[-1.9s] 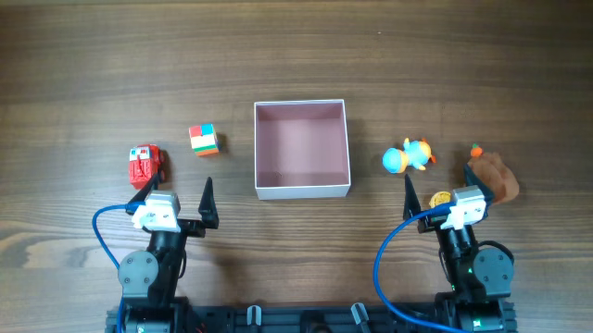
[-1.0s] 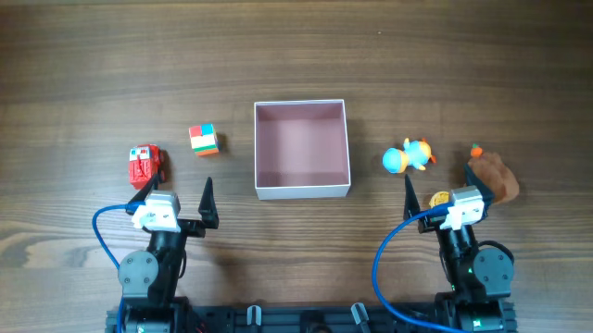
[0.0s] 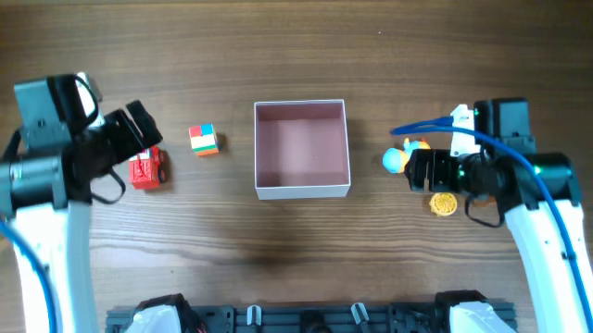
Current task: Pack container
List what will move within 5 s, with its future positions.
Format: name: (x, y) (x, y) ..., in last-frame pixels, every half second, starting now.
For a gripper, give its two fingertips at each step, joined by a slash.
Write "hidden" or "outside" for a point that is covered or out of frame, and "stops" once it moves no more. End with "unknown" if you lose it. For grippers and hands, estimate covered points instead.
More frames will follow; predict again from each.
red toy truck: (145, 166) (145, 166) (147, 166) (151, 167) (152, 167) (204, 105) (288, 128) (269, 125) (275, 133) (273, 133) hidden
robot's left gripper: (102, 146)/(152, 122) (118, 155)/(163, 146) (131, 168)/(169, 159) (141, 170)/(163, 164) (144, 169)/(160, 166) (196, 85)/(217, 90) (278, 127)/(296, 129) (257, 126)/(275, 126) (253, 125)/(281, 124) (300, 132)/(305, 134) (297, 145)/(300, 147)
robot's right gripper: (408, 170)/(457, 172) (418, 163)/(469, 167) (422, 162)/(474, 167) (423, 166)/(474, 171) stops

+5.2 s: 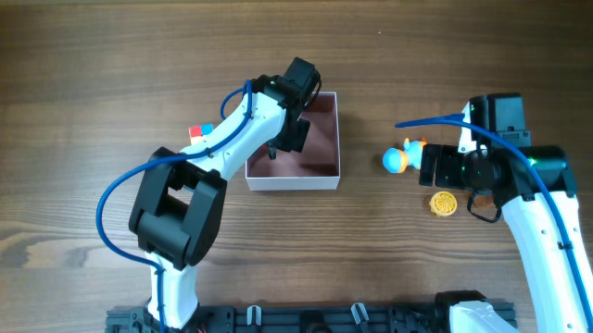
multicoloured puzzle cube: (204, 140) (204, 140) (204, 140) (204, 140) (204, 140) (204, 140) (204, 140) (204, 140) (241, 123) (279, 107) hidden
robot's left gripper: (282, 142)/(286, 143) (288, 126)/(296, 130) (290, 131)/(297, 135) (271, 124)/(286, 132) (271, 120)/(293, 132) (276, 119)/(303, 134) (222, 85)/(271, 101) (178, 153)/(218, 140) (193, 150)/(210, 144) (222, 114)/(244, 111) (293, 134)/(312, 137)

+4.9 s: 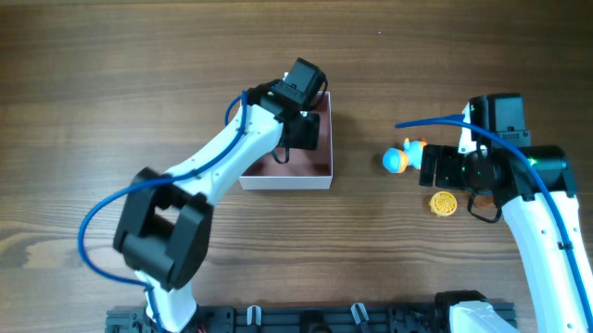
multicoloured puzzle cube: hidden hidden (298, 127) (296, 127) hidden hidden hidden hidden (280, 121) stops
robot's left gripper: (291, 135)/(311, 138) (281, 126)/(303, 128) (287, 126)/(302, 128) (314, 119)/(314, 119) (310, 124)/(310, 124) (300, 119)/(300, 119) (301, 118)/(308, 120) (180, 100)/(204, 96) (142, 129)/(165, 117) stops
robot's right gripper: (425, 167)/(477, 172) (425, 167)/(477, 172) (425, 167)/(477, 172) (425, 167)/(477, 172) (425, 167)/(477, 172) (425, 167)/(477, 172) (425, 168)/(477, 173) (422, 153)/(474, 157) (398, 135)/(442, 145) (388, 148)/(421, 174) (403, 165)/(403, 165)

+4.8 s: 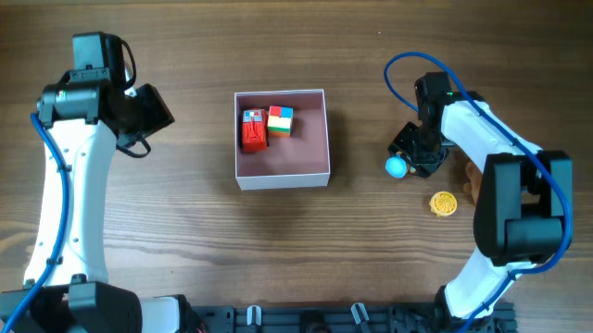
blue and orange toy duck: (409, 160) (410, 124) (325, 122) (311, 129) (314, 130) (314, 130) (314, 130) (314, 130) (314, 130) hidden hidden
brown plush animal with orange top: (491, 178) (491, 178) (491, 178) (491, 178) (491, 178) (491, 178) (491, 178) (490, 179) (458, 126) (357, 124) (288, 152)
robot's right gripper: (395, 158)/(414, 172) (400, 120)/(402, 120) (305, 115)/(306, 114) (295, 131)/(319, 126) (309, 125)/(344, 119) (496, 143)/(547, 159) (476, 168)/(522, 165) (475, 175)/(501, 174) (487, 148)/(490, 148) (313, 128)/(315, 124) (286, 162)/(286, 157)

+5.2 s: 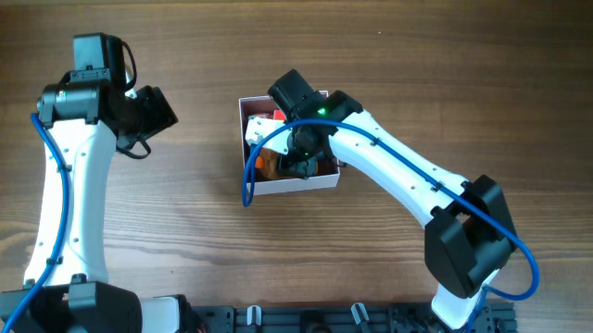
yellow lattice disc: hidden hidden hidden (443, 203) (443, 203) (443, 204) (443, 204) (442, 204) (407, 169) (349, 129) (333, 150)
robot's right gripper: (282, 173)/(286, 149) (300, 122)/(337, 84) (472, 163)/(506, 199) (429, 174)/(466, 200) (423, 189)/(459, 214) (429, 192)/(457, 212) (435, 196)/(452, 209) (435, 196)/(452, 209) (436, 162)/(455, 173) (297, 142)/(315, 125) (311, 152)/(329, 140)

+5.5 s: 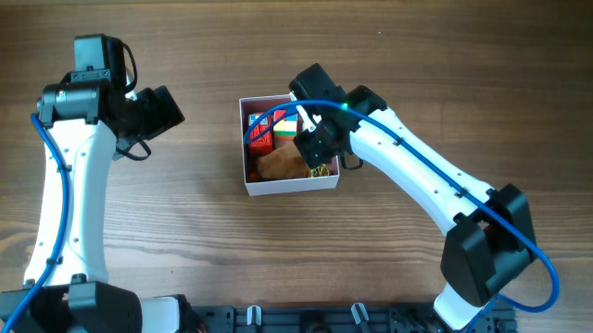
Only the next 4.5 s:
robot's left gripper: (134, 139)/(175, 116) (136, 123)/(182, 104) (159, 128)/(213, 121) (122, 204)/(181, 199) (122, 210)/(181, 204) (122, 210)/(181, 204) (122, 210)/(181, 204) (122, 210)/(181, 204) (123, 194)/(175, 185) (150, 179)/(197, 176)
robot's right gripper: (308, 154)/(333, 139) (429, 53)/(485, 63) (469, 130)/(523, 148) (462, 180)/(511, 197) (460, 183)/(508, 202) (437, 164)/(490, 159) (411, 175)/(462, 166) stops

